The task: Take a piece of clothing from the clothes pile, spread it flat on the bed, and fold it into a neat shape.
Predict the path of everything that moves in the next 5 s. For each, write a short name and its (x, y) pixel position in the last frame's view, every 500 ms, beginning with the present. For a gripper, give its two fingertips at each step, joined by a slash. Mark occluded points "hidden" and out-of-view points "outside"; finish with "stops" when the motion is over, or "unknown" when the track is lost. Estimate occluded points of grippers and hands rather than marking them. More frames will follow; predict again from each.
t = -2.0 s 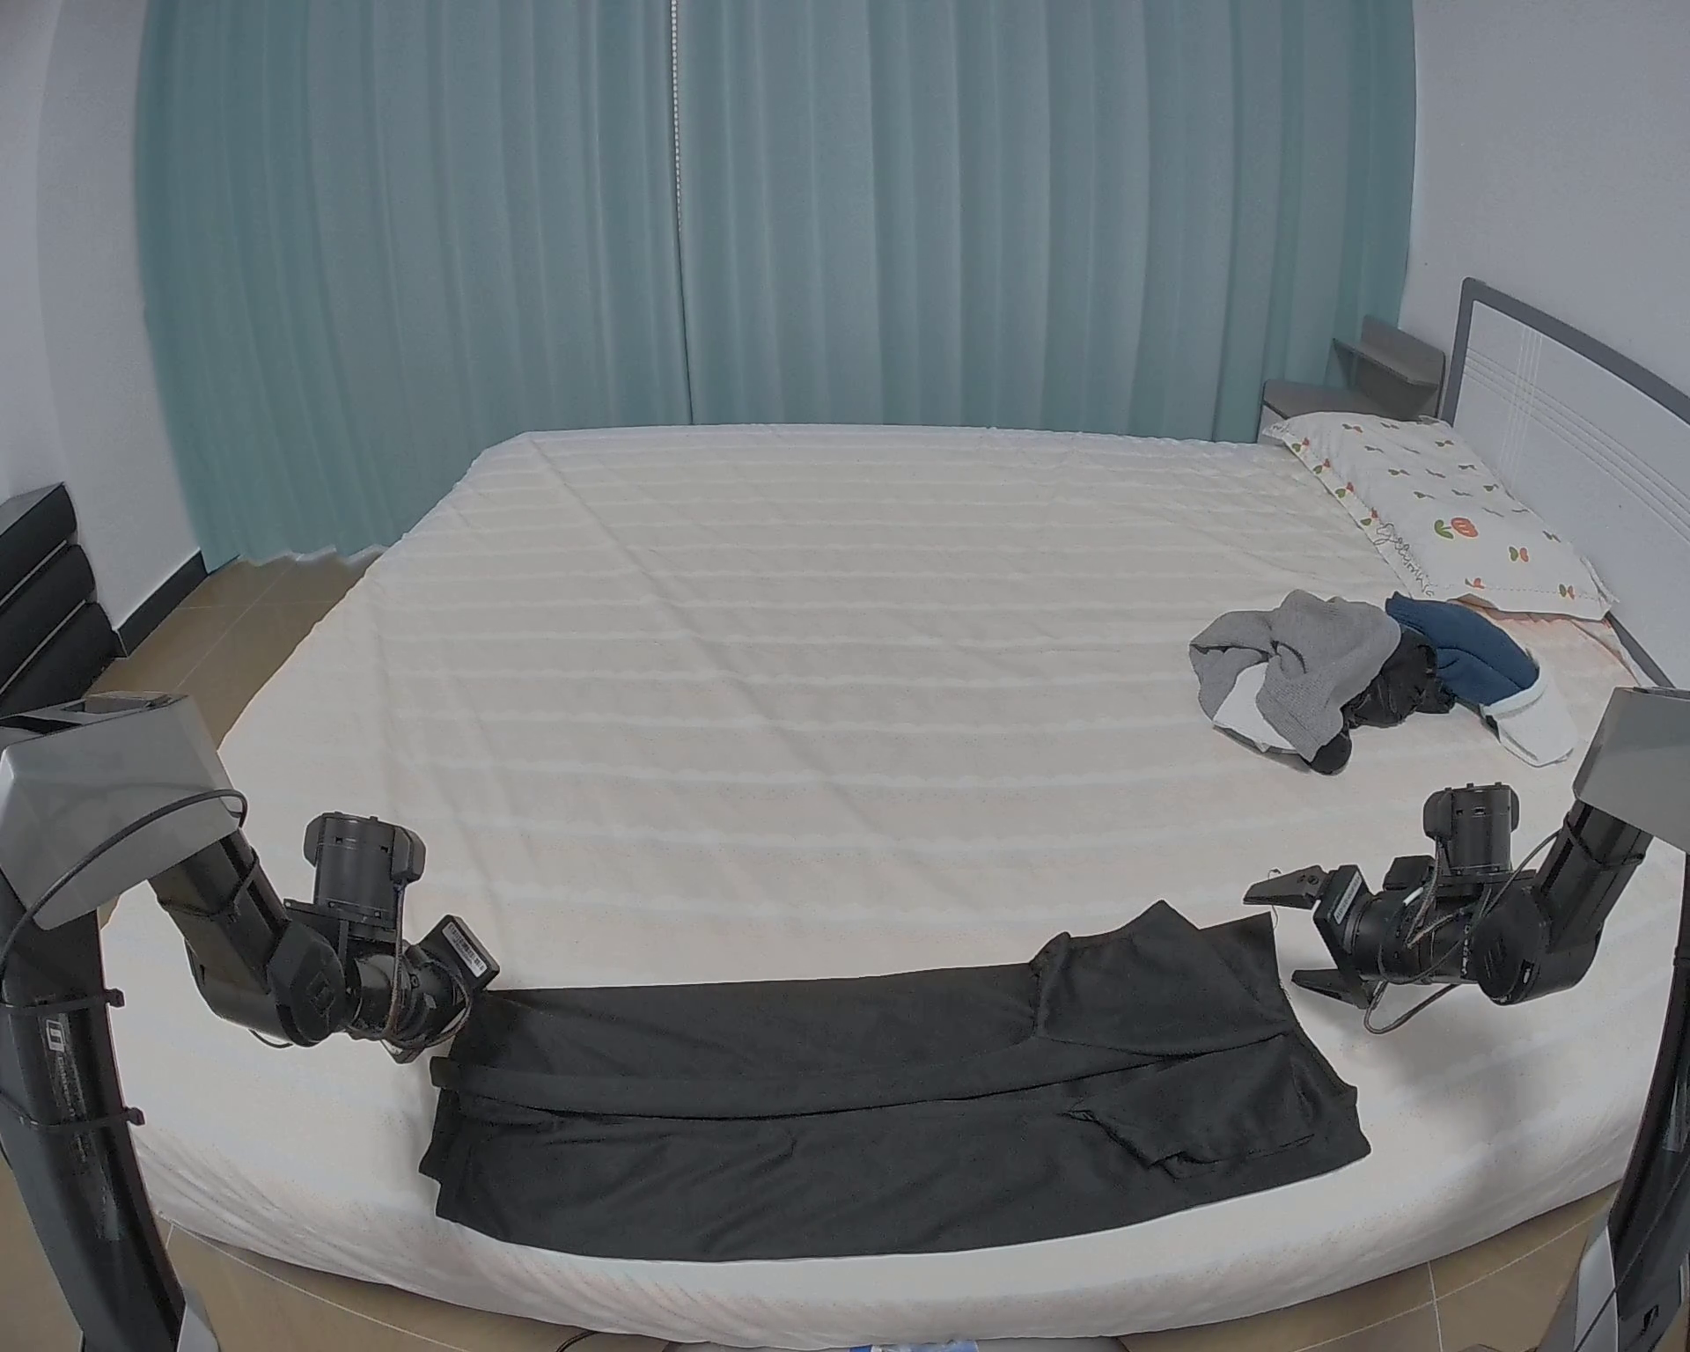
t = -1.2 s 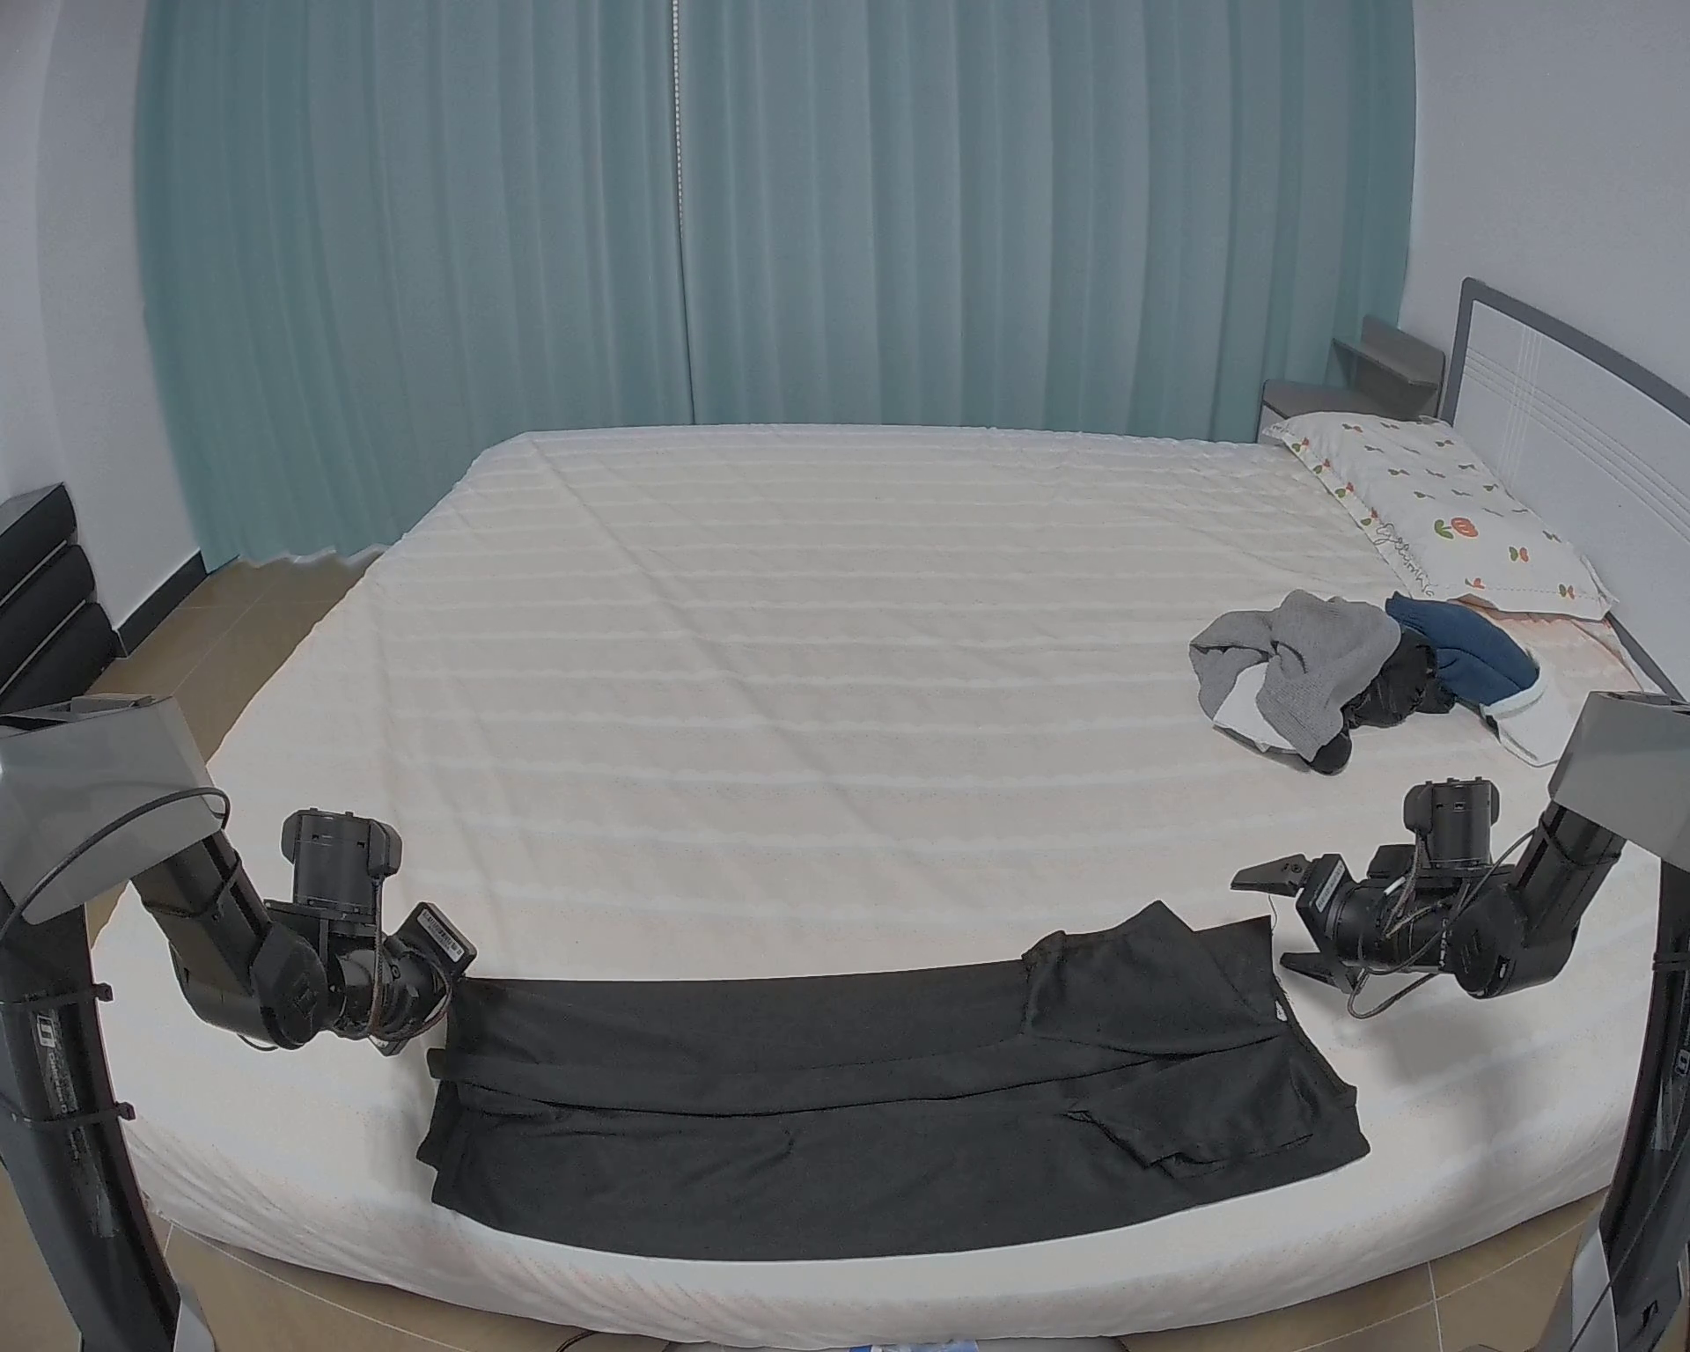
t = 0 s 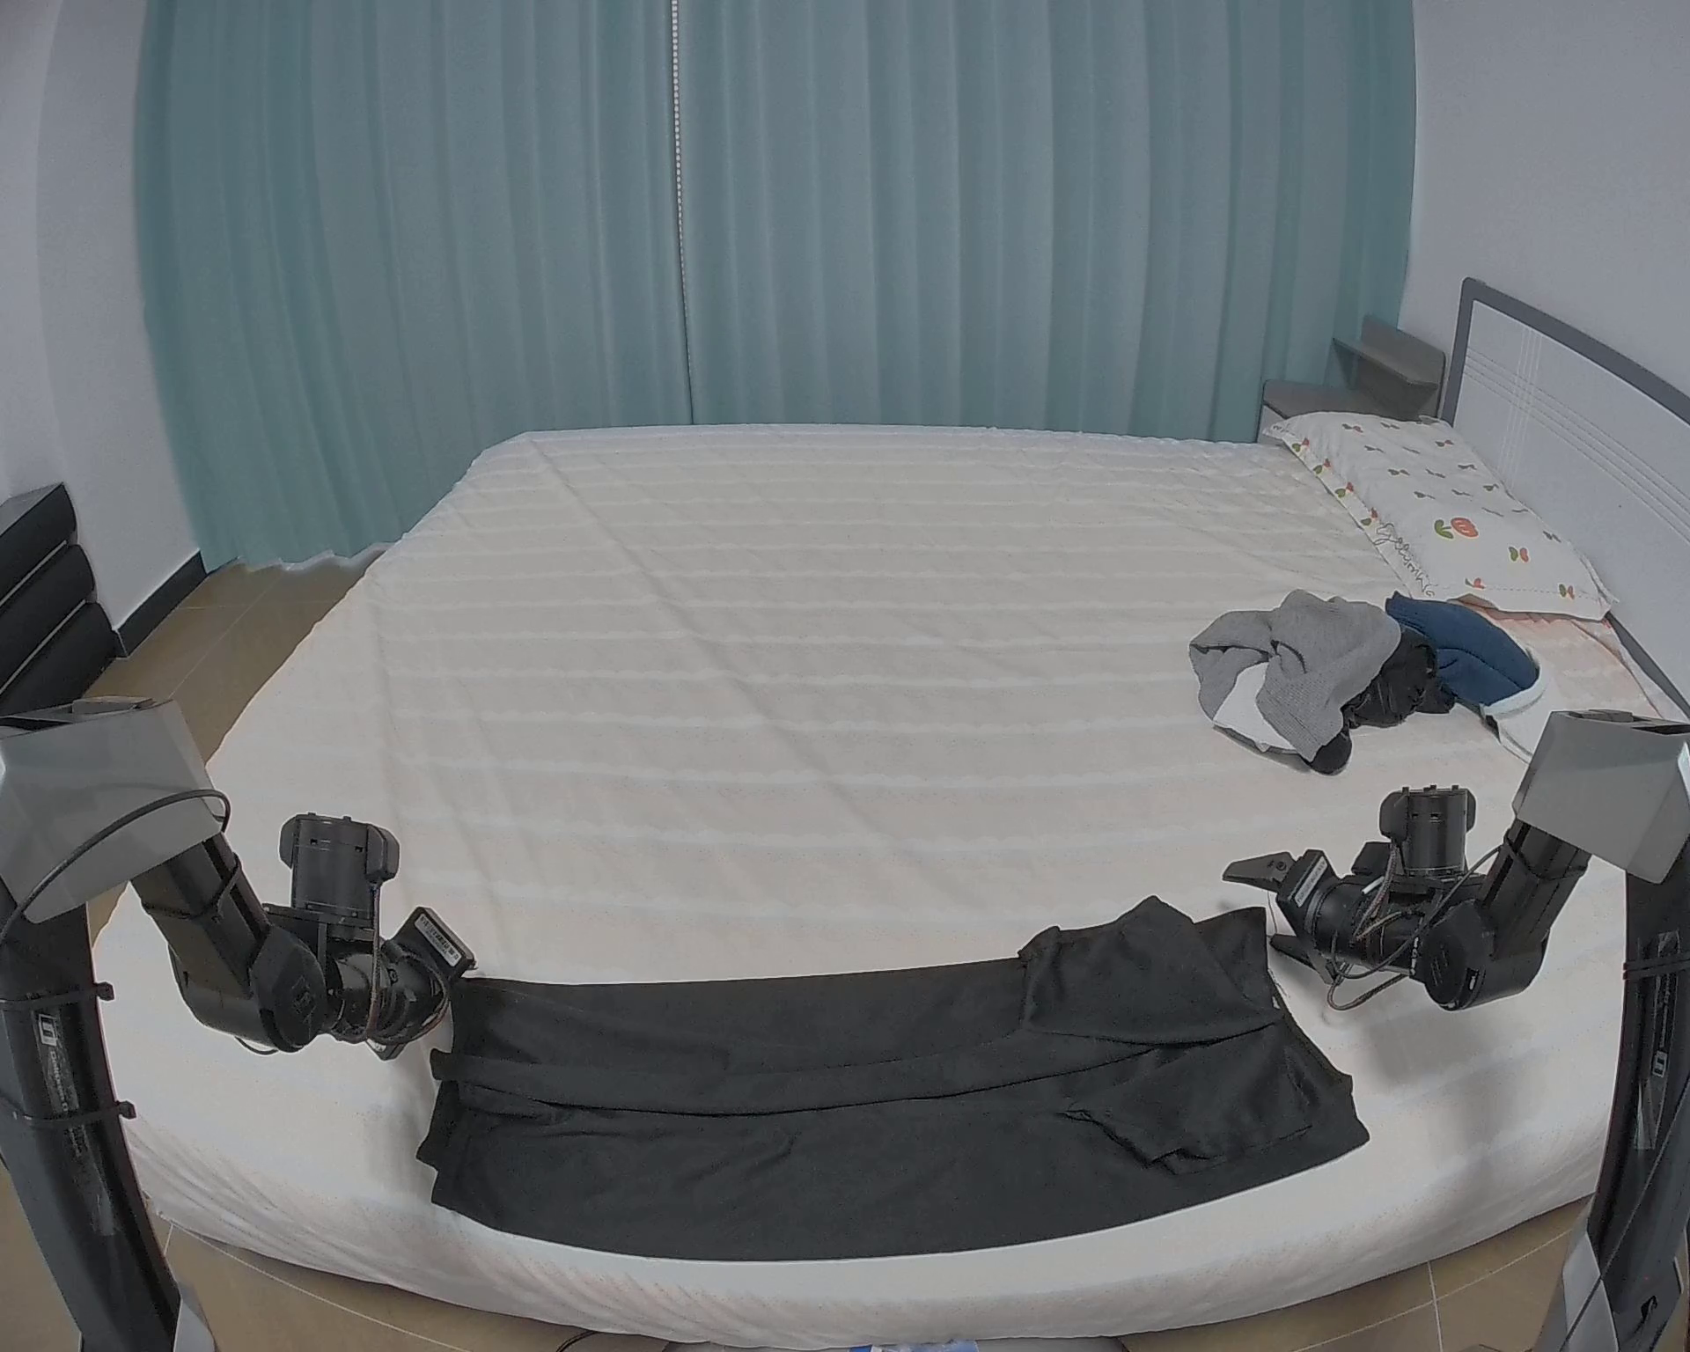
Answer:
black shirt: (903, 1096) (903, 1096) (900, 1044) (898, 993) stops
robot's left gripper: (434, 1007)/(474, 957) (388, 1001)/(451, 911) (400, 1061)/(459, 966) (428, 1059)/(491, 968) (447, 1087)/(515, 1004) (452, 1081)/(456, 1076) (435, 1091)/(449, 1076) (396, 1028)/(464, 941) (458, 1005)/(543, 942) (479, 1002)/(542, 957) (477, 999)/(481, 996)
robot's right gripper: (1238, 858)/(1282, 931) (1288, 829)/(1311, 922) stops

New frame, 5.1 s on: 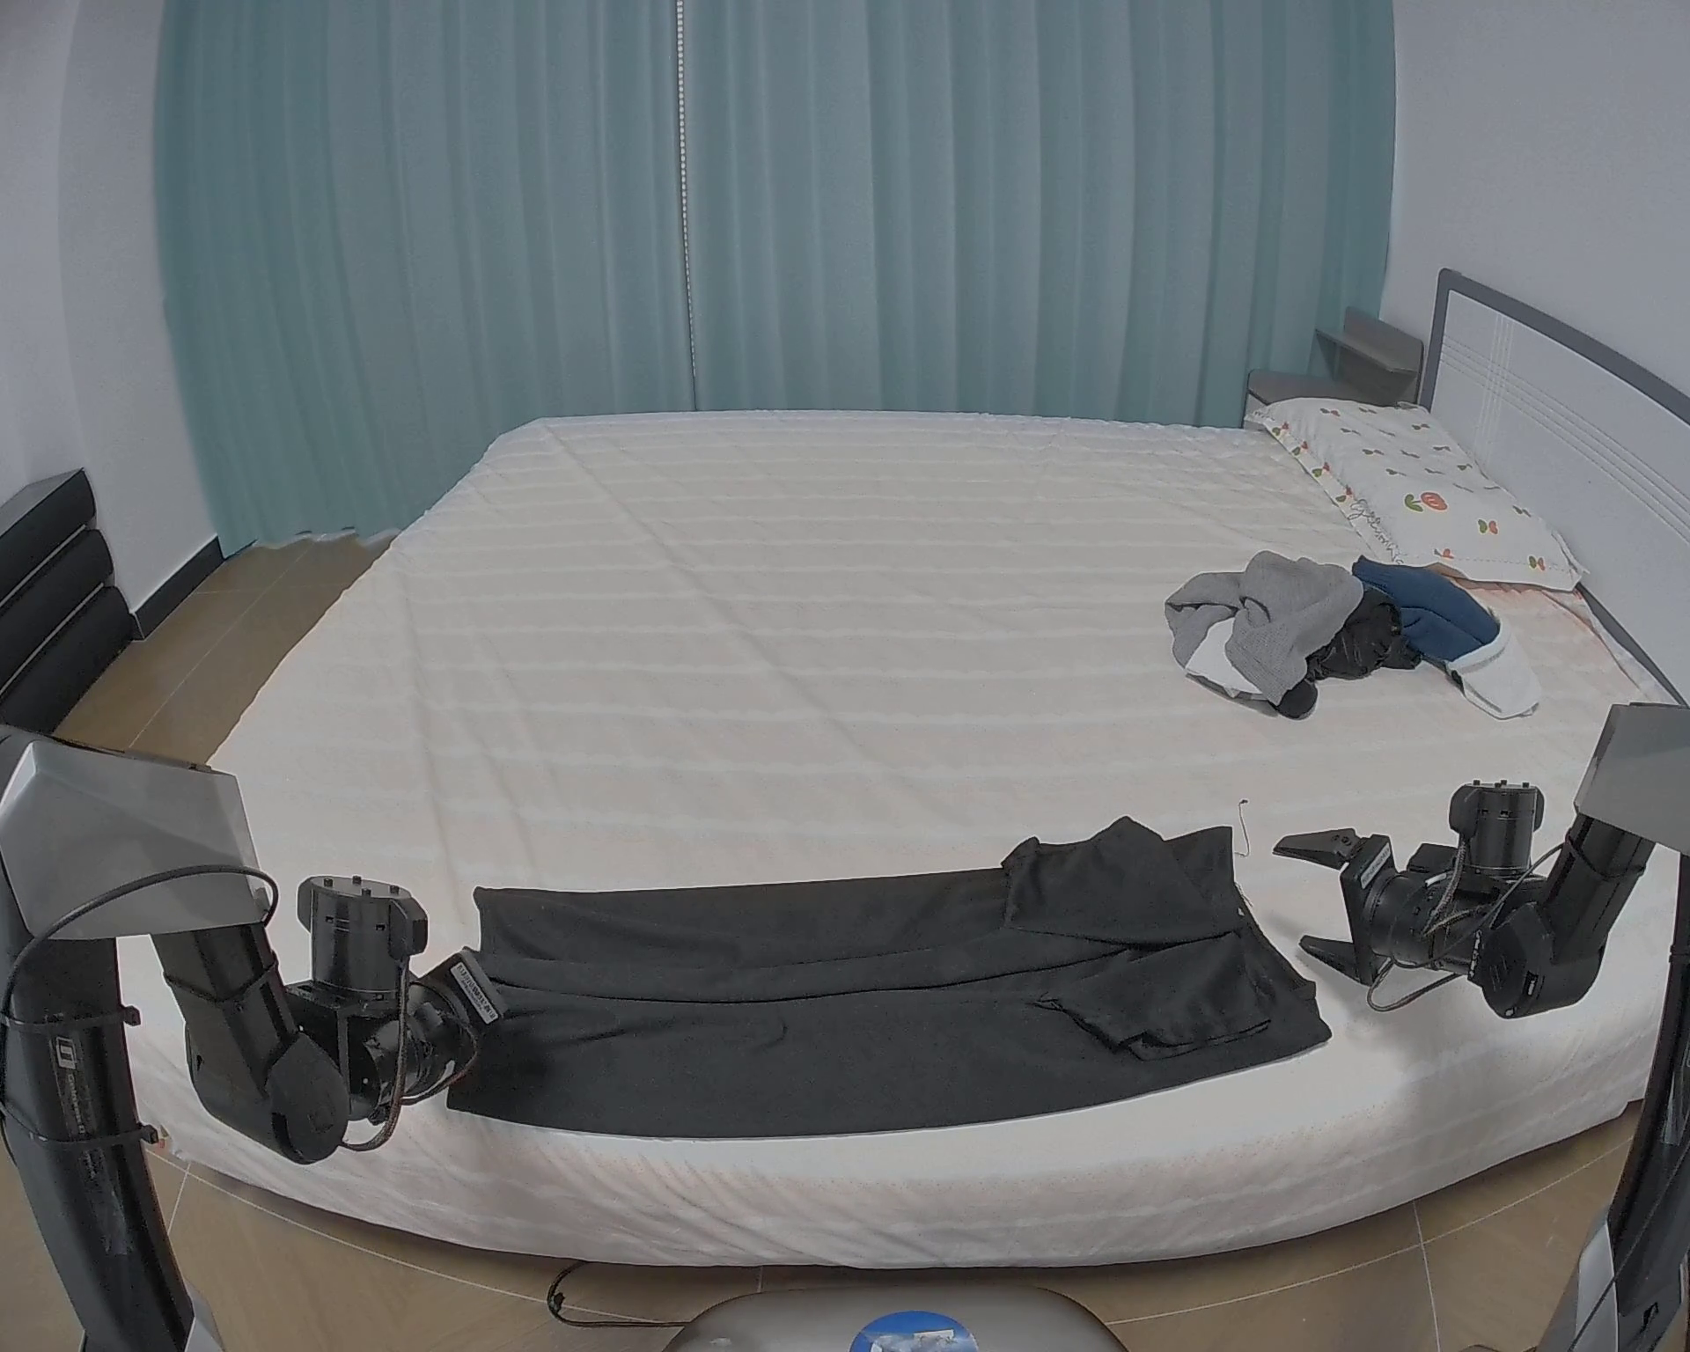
black shirt: (892, 990) (892, 990) (892, 990) (892, 990) (893, 990) (894, 987) (892, 966) stops
robot's left gripper: (467, 997)/(472, 993) (461, 993)/(466, 990) (455, 1003)/(460, 1000) (438, 1023)/(494, 978) (427, 1027)/(501, 951) (418, 1051)/(492, 972) (459, 1110)/(535, 1031) (493, 1060)/(523, 1030) (487, 1064)/(491, 1059) (474, 1060)/(478, 1056) (470, 1062)/(474, 1058)
robot's right gripper: (1284, 839)/(1307, 929) (1270, 847)/(1301, 931) (1225, 896)/(1267, 971) (1220, 902)/(1265, 976) (1215, 960)/(1272, 1023) (1259, 958)/(1316, 1026) (1267, 968)/(1319, 1045) (1260, 972)/(1316, 1048) (1253, 929)/(1305, 1009) (1288, 986)/(1291, 990) (1290, 989)/(1294, 994)

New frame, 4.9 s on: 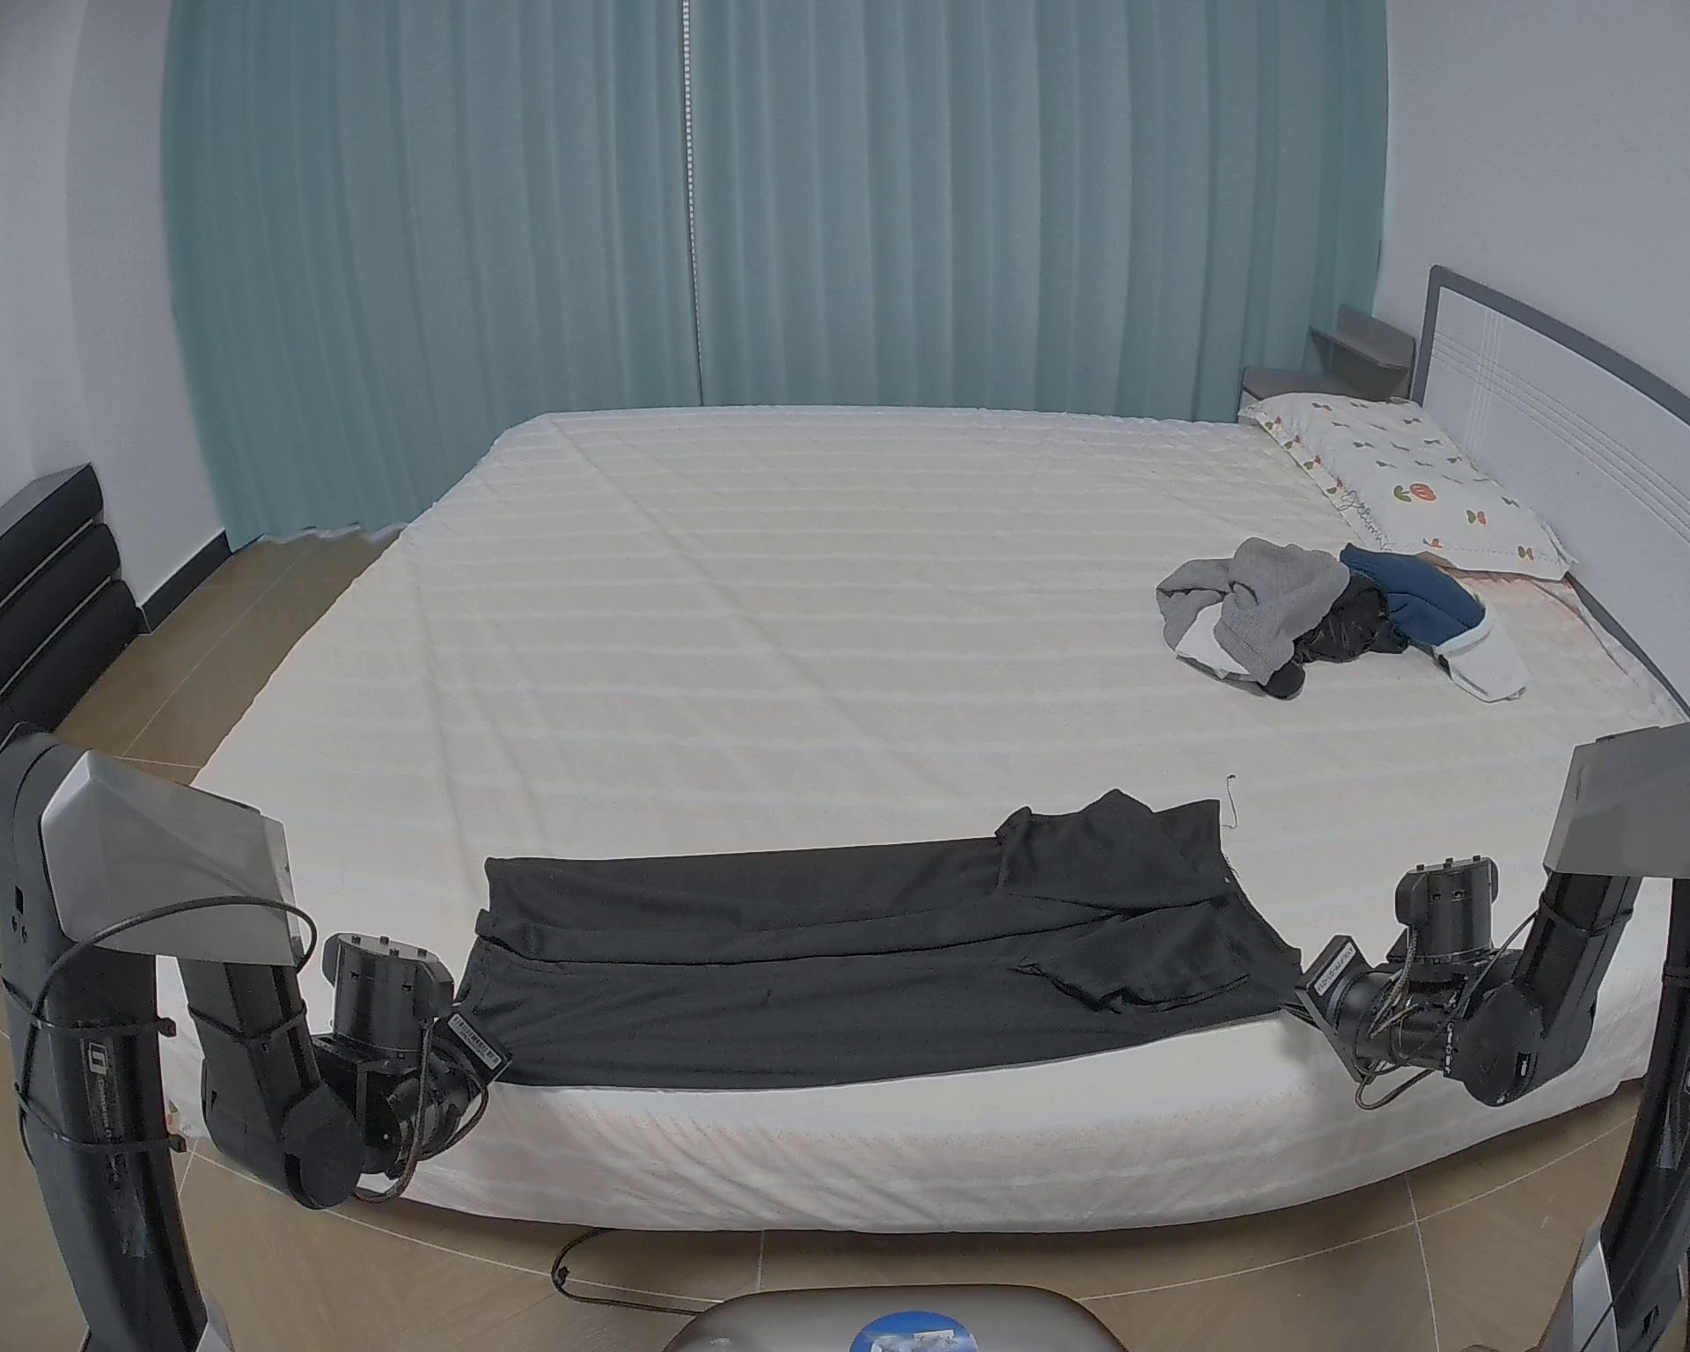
robot's left gripper: (470, 1061)/(474, 1057) (438, 1097)/(507, 1023) (438, 1087)/(503, 1001) (437, 1085)/(501, 998) (437, 1087)/(501, 999) (438, 1087)/(501, 999) (438, 1087)/(502, 1000) (438, 1091)/(502, 1005) (437, 1091)/(501, 1004) (437, 1089)/(501, 1002) (429, 1066)/(493, 978)
robot's right gripper: (1291, 989)/(1293, 993) (1267, 941)/(1320, 1021) (1224, 860)/(1268, 956) (1146, 908)/(1195, 996) (1135, 930)/(1189, 1012) (1170, 961)/(1173, 966) (1170, 922)/(1173, 927) (1172, 975)/(1176, 980) (1176, 924)/(1236, 1006) (1159, 884)/(1210, 971) (1185, 889)/(1230, 977)

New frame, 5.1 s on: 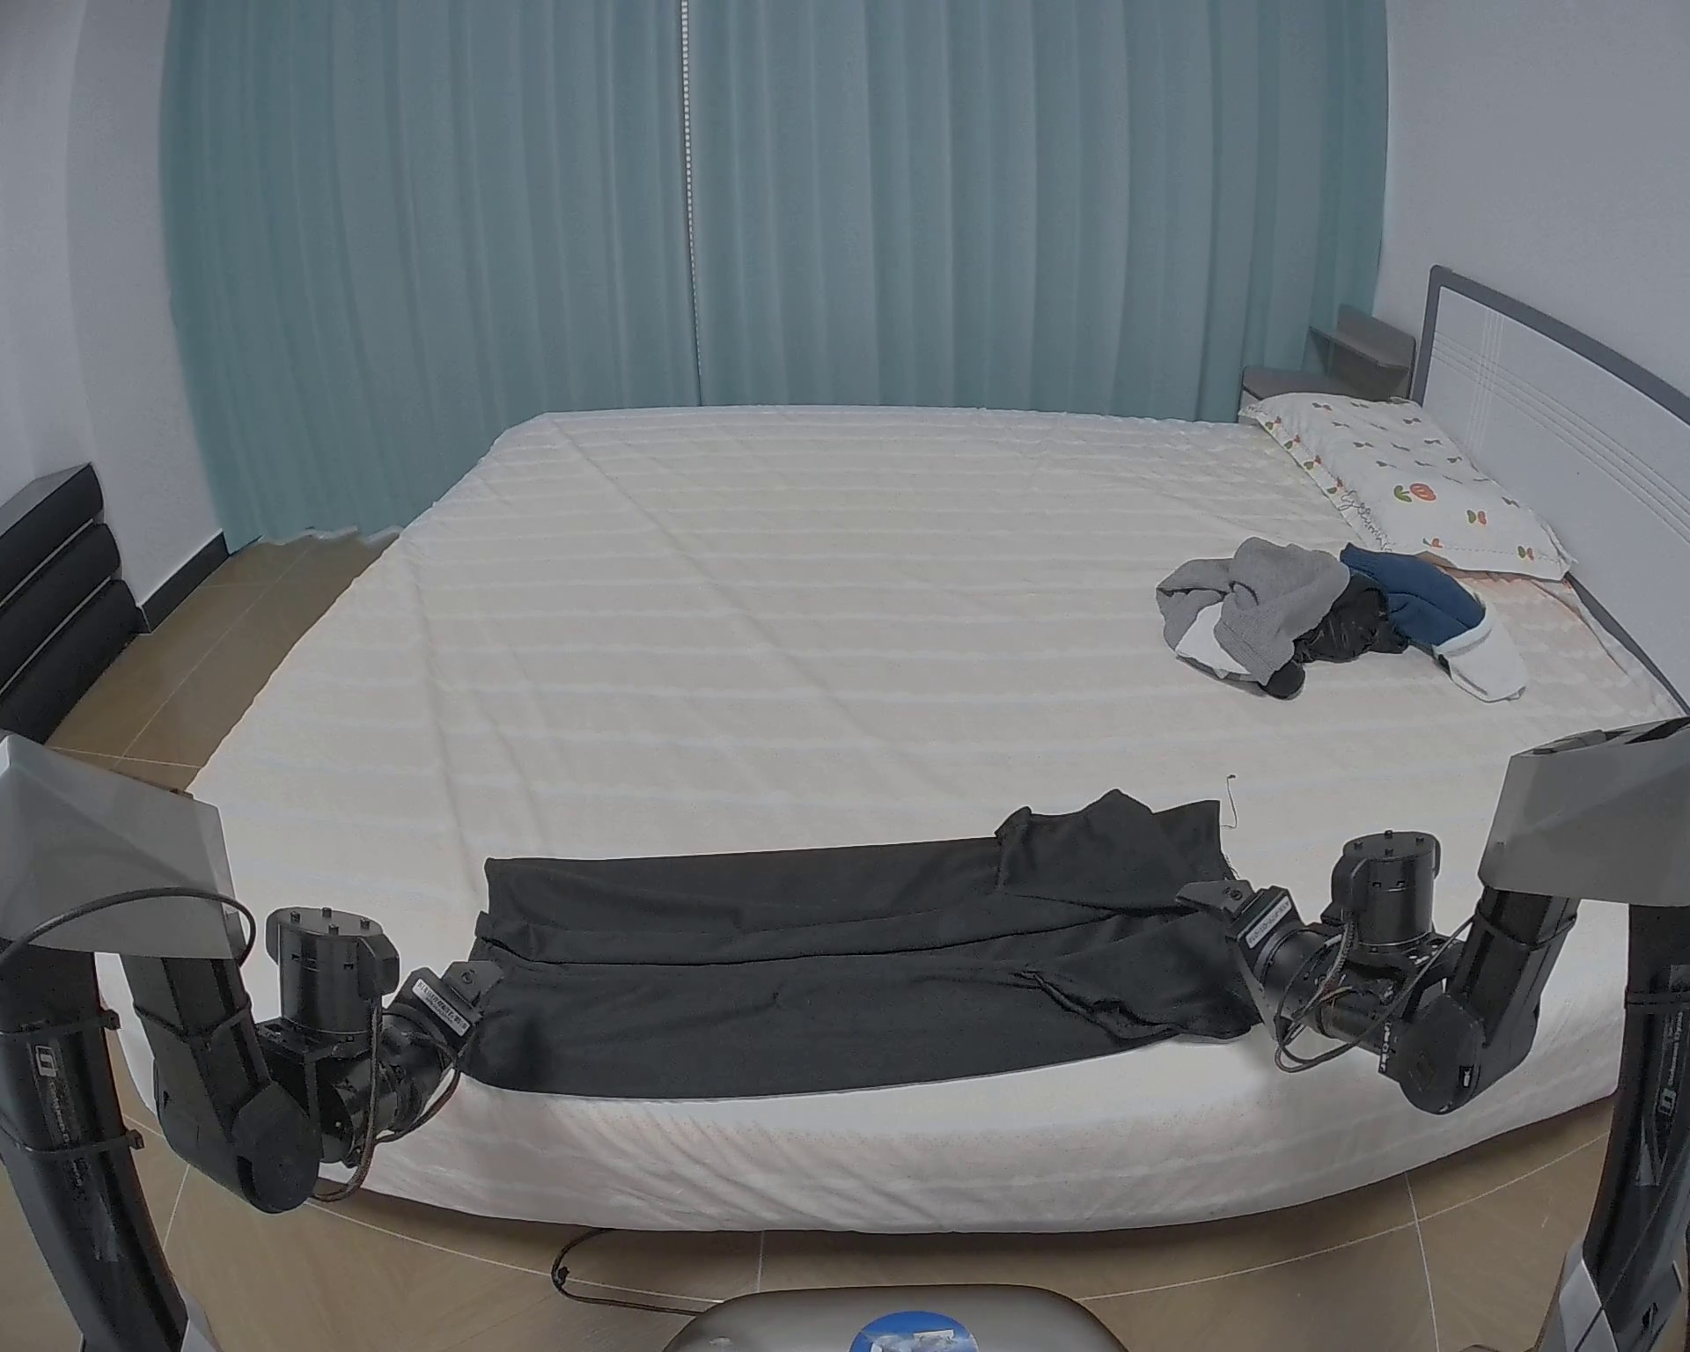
black shirt: (890, 959) (890, 996) (890, 1014) stops
robot's left gripper: (427, 1062)/(490, 973) (427, 1055)/(488, 965) (428, 997)/(487, 907) (453, 918)/(514, 833) (481, 920)/(496, 902) (463, 903)/(466, 899) (432, 943)/(496, 864) (451, 982)/(537, 932) (440, 962)/(530, 912) (453, 964)/(544, 916) (467, 1003)/(559, 963)
robot's right gripper: (1195, 878)/(1237, 970) (1239, 849)/(1271, 949) (1243, 857)/(1274, 956) (1237, 884)/(1267, 982) (1235, 893)/(1265, 990) (1236, 892)/(1266, 990) (1253, 877)/(1278, 977) stops

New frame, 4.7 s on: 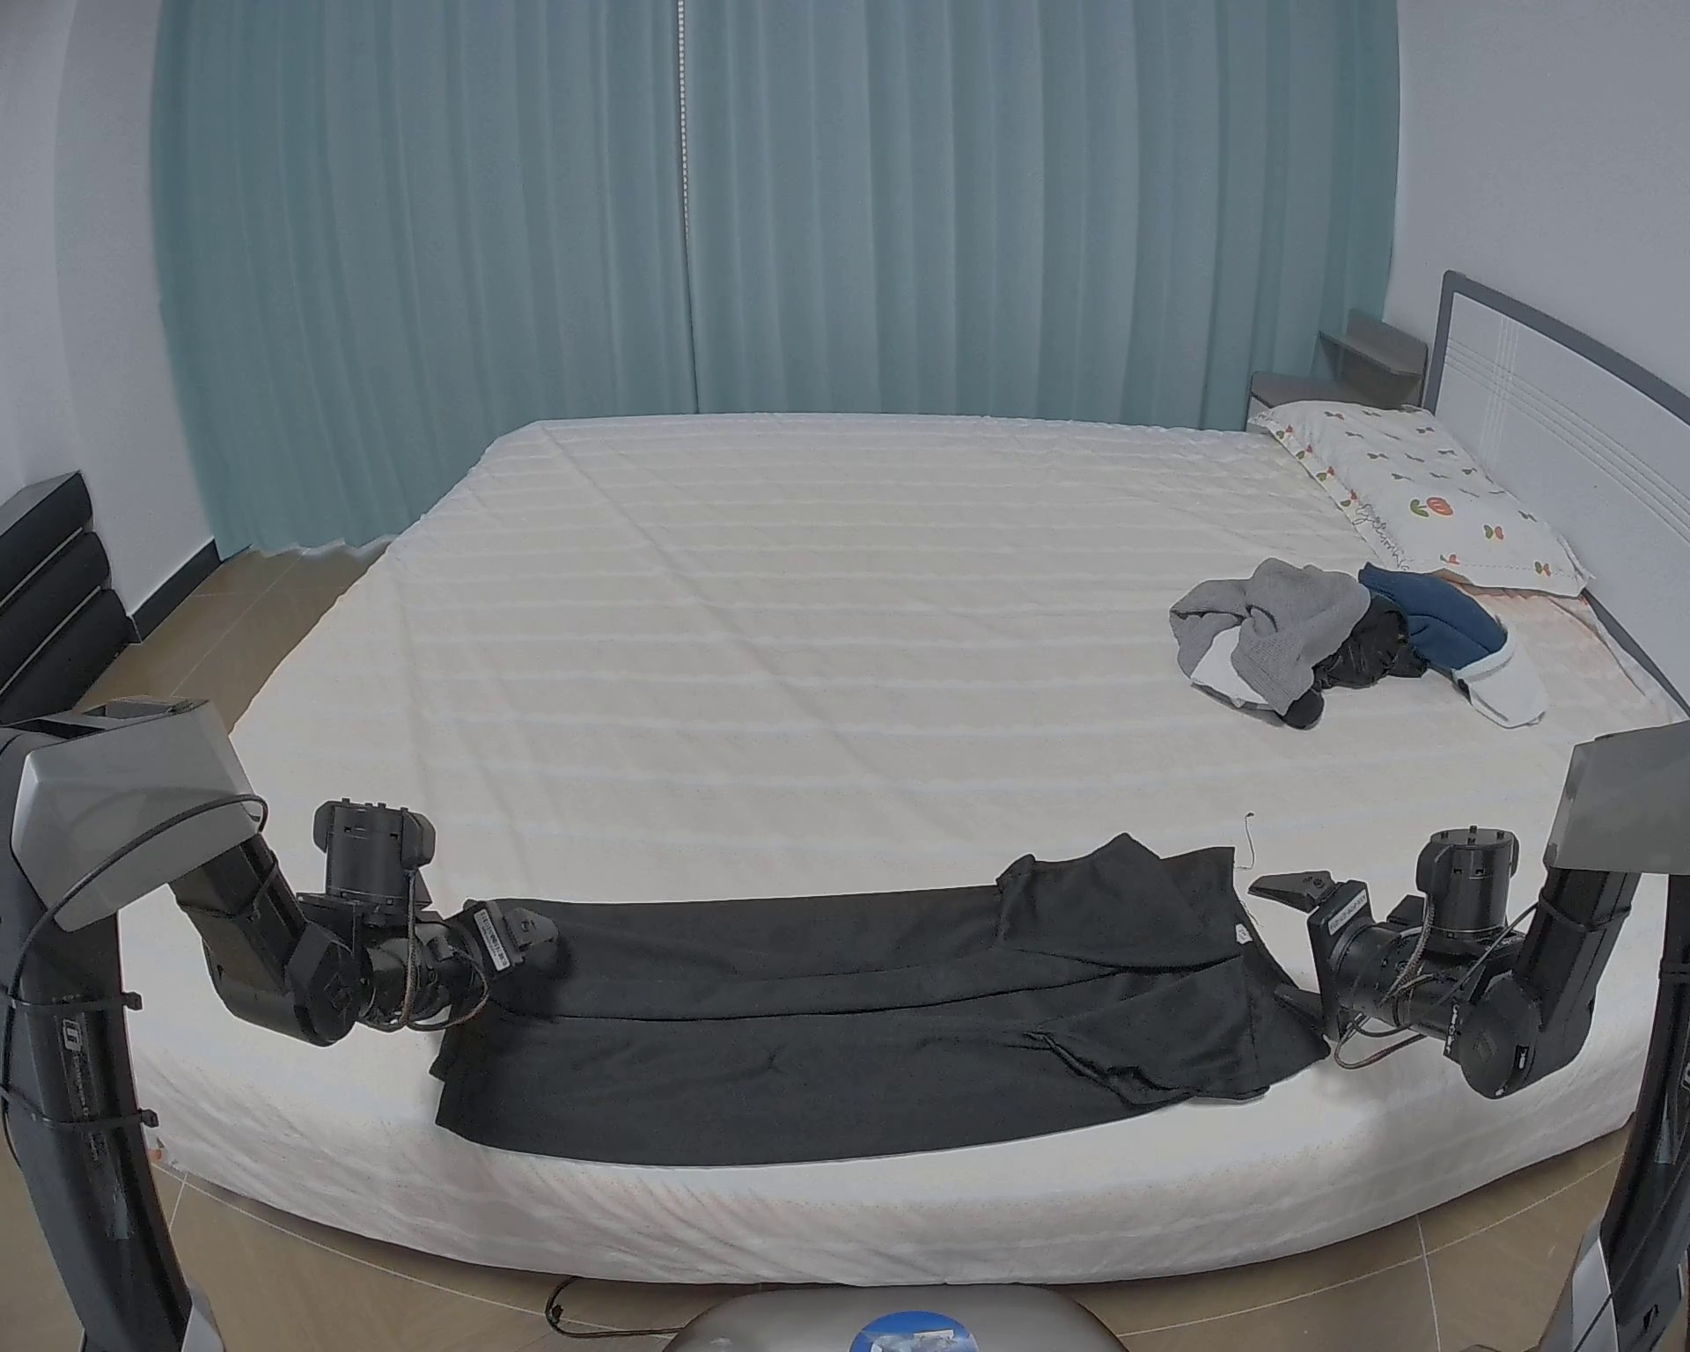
black shirt: (885, 1014) (885, 1014) (885, 1014) (883, 993) (882, 977) (882, 972) (850, 969) (802, 963) (750, 961) (699, 964) (691, 972)
robot's left gripper: (458, 982)/(549, 937) (475, 1013)/(570, 975) (504, 981)/(513, 977) (499, 959)/(508, 956) (500, 930)/(509, 925) (517, 920)/(526, 914) (537, 898)/(546, 893) (564, 858)/(574, 852) (647, 824)/(658, 818) (722, 844)/(734, 838) (772, 846)/(783, 840)

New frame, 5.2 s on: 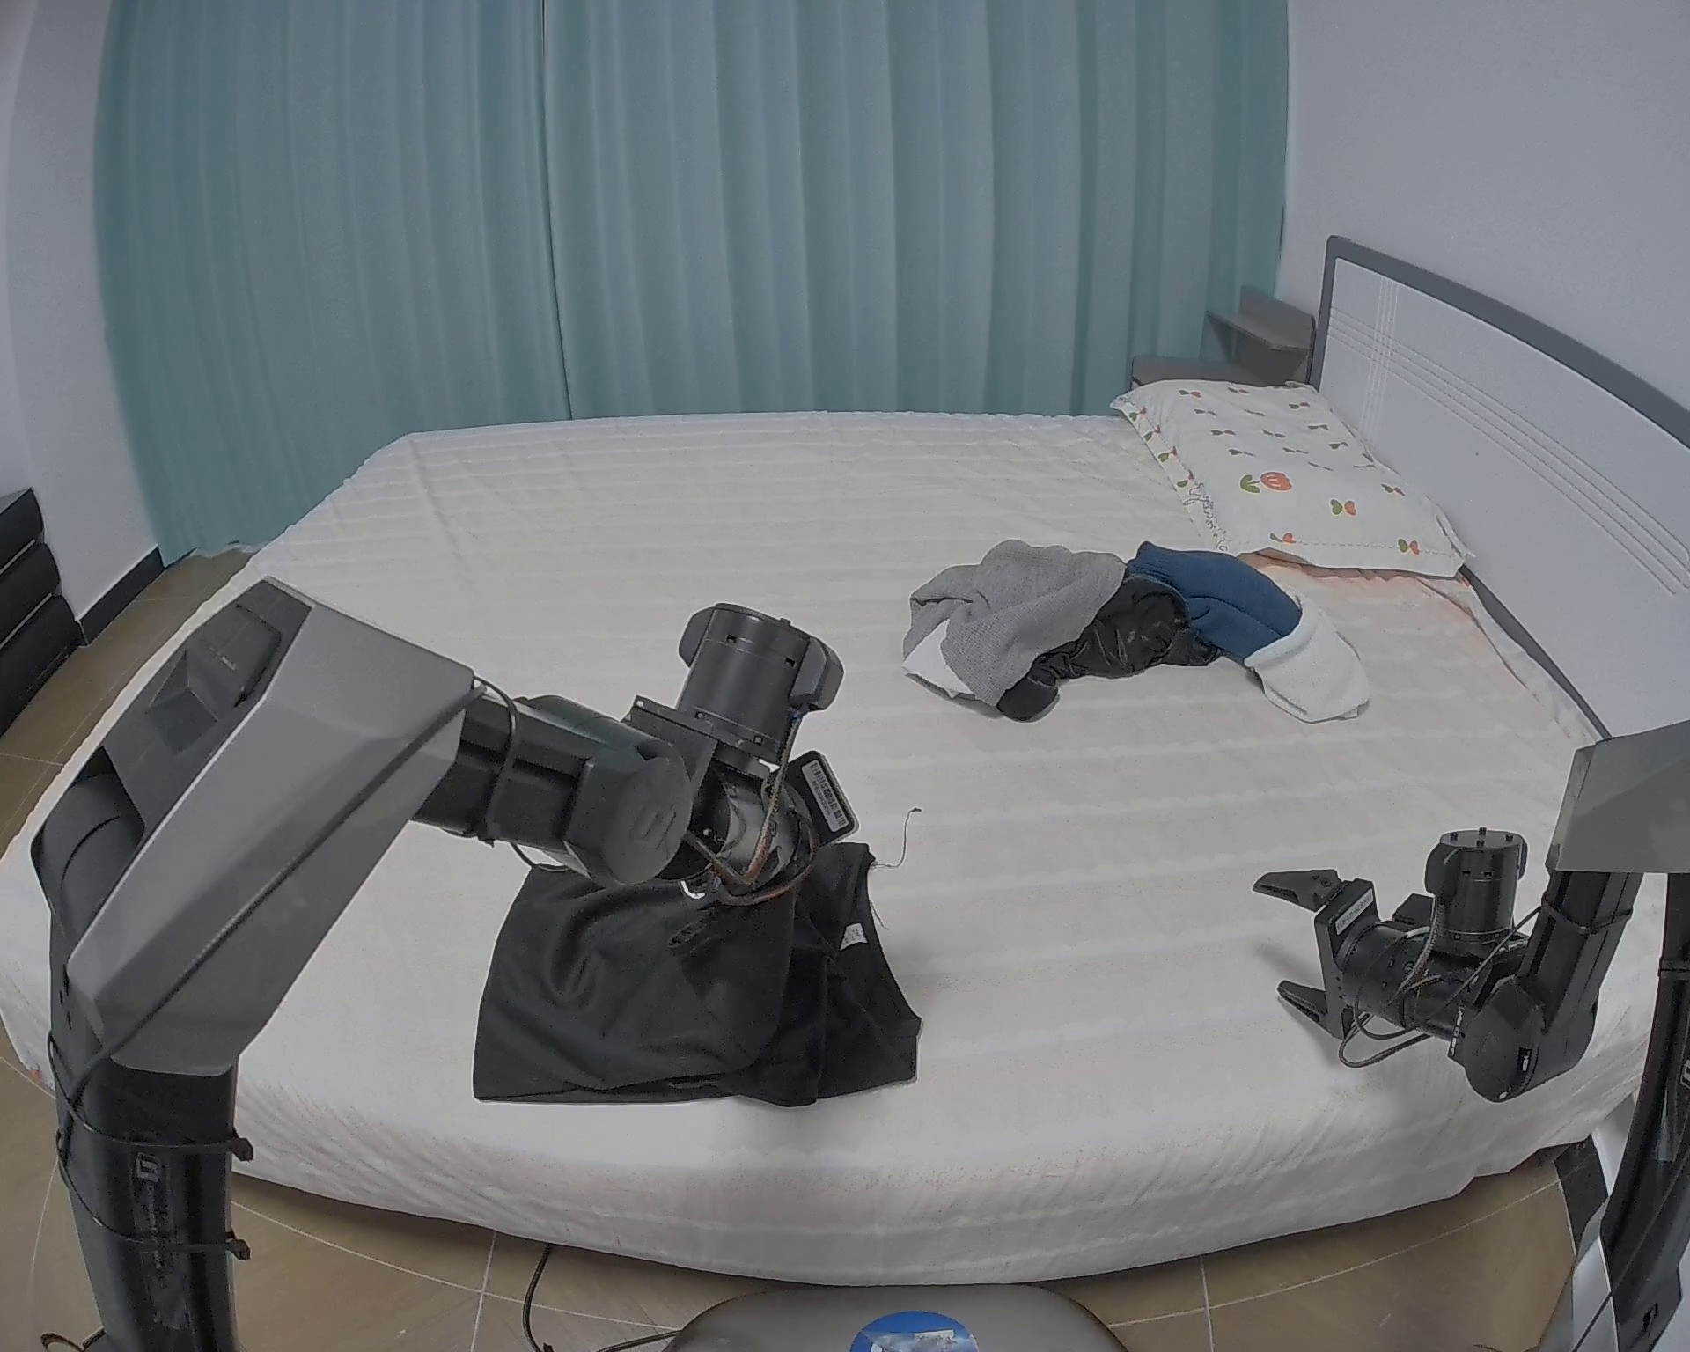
black shirt: (694, 974) (702, 977) (702, 977) (711, 977) (752, 979) (856, 982) (891, 1002) (906, 1027) (921, 1051) stops
robot's left gripper: (787, 845)/(803, 837) (737, 879)/(851, 803) (661, 956)/(767, 869) (621, 1017)/(706, 919) (588, 1018)/(664, 916) (581, 1015)/(654, 912) (597, 985)/(668, 882) (603, 993)/(674, 892) (644, 984)/(733, 899) (679, 988)/(773, 916) (715, 961)/(720, 957)
robot's right gripper: (1265, 874)/(1286, 974) (1265, 875)/(1286, 975) (1265, 875)/(1286, 974) (1264, 879)/(1286, 978) (1264, 881)/(1286, 979) (1261, 882)/(1284, 979) (1248, 882)/(1272, 979) (1244, 886)/(1269, 983) (1244, 888)/(1269, 985) (1241, 888)/(1267, 984) (1186, 900)/(1225, 989)

